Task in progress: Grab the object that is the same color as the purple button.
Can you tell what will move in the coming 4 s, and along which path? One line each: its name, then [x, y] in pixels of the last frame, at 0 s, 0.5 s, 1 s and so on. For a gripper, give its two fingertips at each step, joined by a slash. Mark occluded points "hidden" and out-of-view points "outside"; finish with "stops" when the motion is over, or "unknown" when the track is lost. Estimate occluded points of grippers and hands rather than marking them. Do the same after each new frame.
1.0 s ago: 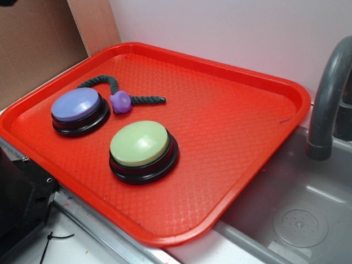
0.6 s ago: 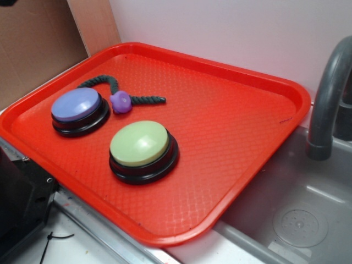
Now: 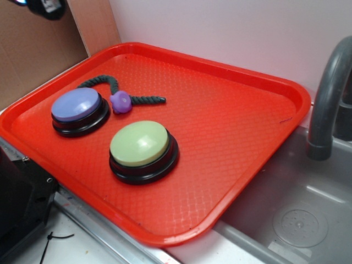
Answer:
small purple rubber toy: [121, 102] [121, 102] [121, 102] [121, 102] [121, 102] [121, 103] [120, 103] [116, 96] [103, 73]
robot's right gripper: [33, 6]/[60, 16] [70, 19]/[95, 34] [100, 48]/[122, 67] [114, 74]/[136, 95] [114, 89]/[135, 110] [114, 95]/[135, 117] [116, 100]/[131, 115] [115, 100]/[127, 110] [94, 52]/[104, 56]

